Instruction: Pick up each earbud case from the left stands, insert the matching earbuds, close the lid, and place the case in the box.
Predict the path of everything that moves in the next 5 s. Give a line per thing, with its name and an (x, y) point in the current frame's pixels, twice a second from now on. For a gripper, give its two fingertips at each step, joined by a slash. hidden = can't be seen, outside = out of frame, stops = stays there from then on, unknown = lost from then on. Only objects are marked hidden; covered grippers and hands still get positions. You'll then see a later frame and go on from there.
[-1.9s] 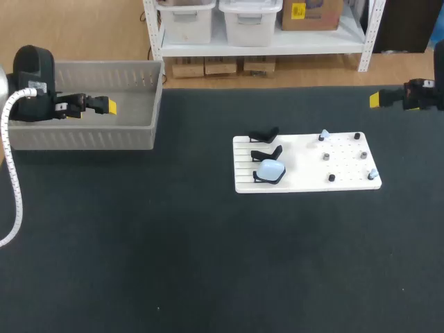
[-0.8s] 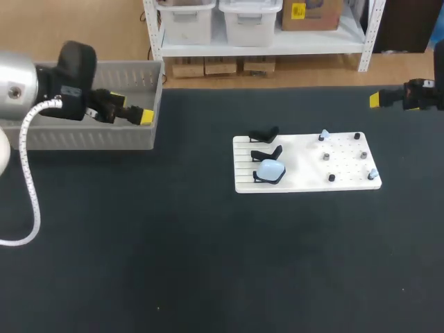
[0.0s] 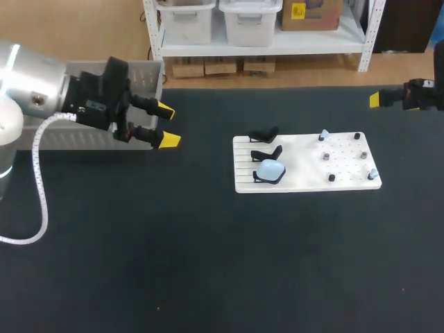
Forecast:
robot's left gripper: (172, 115)/(177, 140) (173, 114)/(177, 138) (201, 126)/(199, 154) (226, 132)/(222, 161) (231, 140)/(227, 168) (232, 140)/(228, 168) (250, 151)/(247, 181) (252, 156)/(250, 188) (254, 160)/(253, 185) (258, 159)/(257, 177) (264, 162)/(263, 179)

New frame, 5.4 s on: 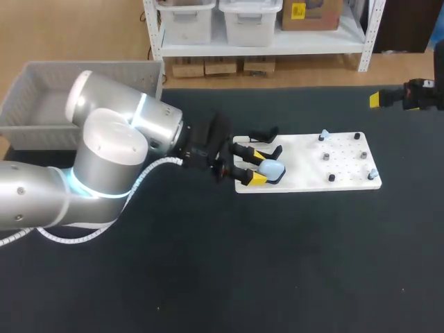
light blue earbud case: (271, 170) (271, 170) (272, 167) (276, 159) (283, 158) (288, 161) (292, 166) stops
robot's left gripper: (265, 164)/(265, 179) (269, 165)/(269, 178) (271, 167)/(271, 175) (277, 157)/(276, 166) (285, 155)/(284, 165) (291, 160)/(291, 170) (294, 164)/(294, 174) stops
robot's right gripper: (372, 103)/(403, 106) (372, 103)/(403, 106) (372, 103)/(403, 106) (372, 103)/(403, 106) (372, 103)/(403, 106) (372, 103)/(403, 106) (372, 103)/(403, 106) (372, 103)/(403, 106) (358, 127)/(388, 122) (331, 161)/(360, 152) (308, 186)/(338, 176)

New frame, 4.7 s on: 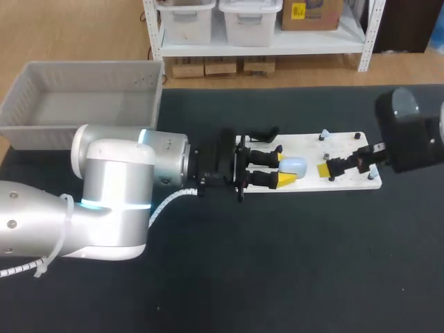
robot's right gripper: (321, 172)/(350, 162) (299, 187)/(330, 177) (293, 184)/(324, 175) (292, 180)/(323, 173) (295, 176)/(327, 170) (296, 165)/(328, 160) (326, 147)/(358, 135) (355, 161)/(389, 145) (366, 171)/(401, 149) (368, 175)/(390, 160) (368, 178)/(384, 168)

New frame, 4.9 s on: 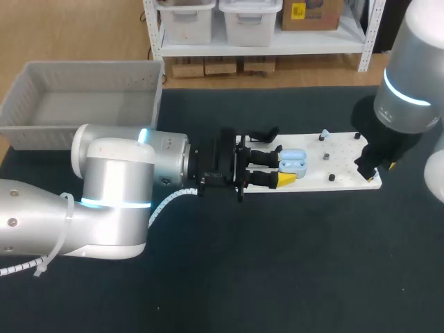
light blue earbud: (373, 173) (373, 173) hidden hidden hidden hidden hidden (353, 165) (332, 166) (328, 166) (320, 159)
robot's right gripper: (368, 178)/(385, 167) (368, 180)/(382, 170) (368, 179)/(380, 171) (370, 178)/(380, 172) (370, 178)/(379, 172) (371, 178)/(377, 174) (367, 172)/(374, 168) (354, 169)/(362, 165) (325, 168)/(334, 166) (324, 170)/(333, 168) (319, 161)/(329, 161)

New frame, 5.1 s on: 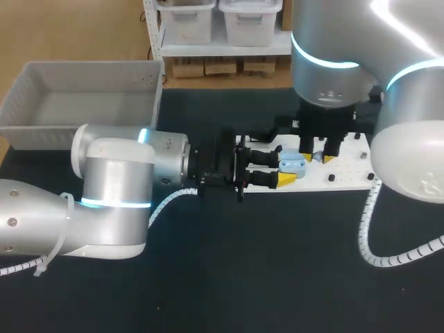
light blue earbud: (318, 157) (297, 164) (290, 165) (290, 163) (292, 162) (294, 161) (295, 160) (295, 160) (296, 161) (298, 163) (299, 164)
robot's right gripper: (314, 158)/(324, 160) (293, 163)/(303, 166) (287, 165)/(297, 168) (286, 164)/(295, 168) (291, 161)/(300, 165) (293, 161)/(301, 165) (294, 159)/(302, 164) (295, 159)/(303, 164) (296, 160)/(304, 164) (288, 152)/(315, 167) (331, 117)/(355, 127)

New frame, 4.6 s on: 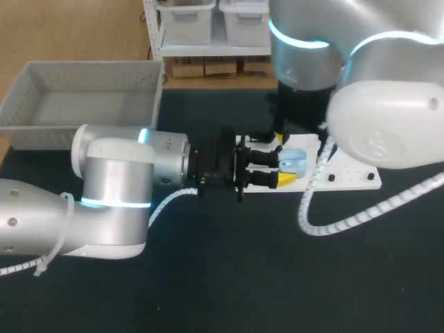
light blue earbud: hidden hidden hidden (325, 134) (325, 134) (325, 134) (325, 134) (325, 134) (325, 134) (325, 135) (334, 126)
robot's right gripper: (288, 144)/(320, 162) (338, 111)/(362, 120) (340, 109)/(371, 115) (327, 127)/(354, 128) (323, 130)/(344, 134) (319, 133)/(338, 138) (318, 135)/(334, 139) (319, 136)/(333, 139) (320, 136)/(332, 139) (322, 137)/(329, 139) (328, 129)/(335, 131)

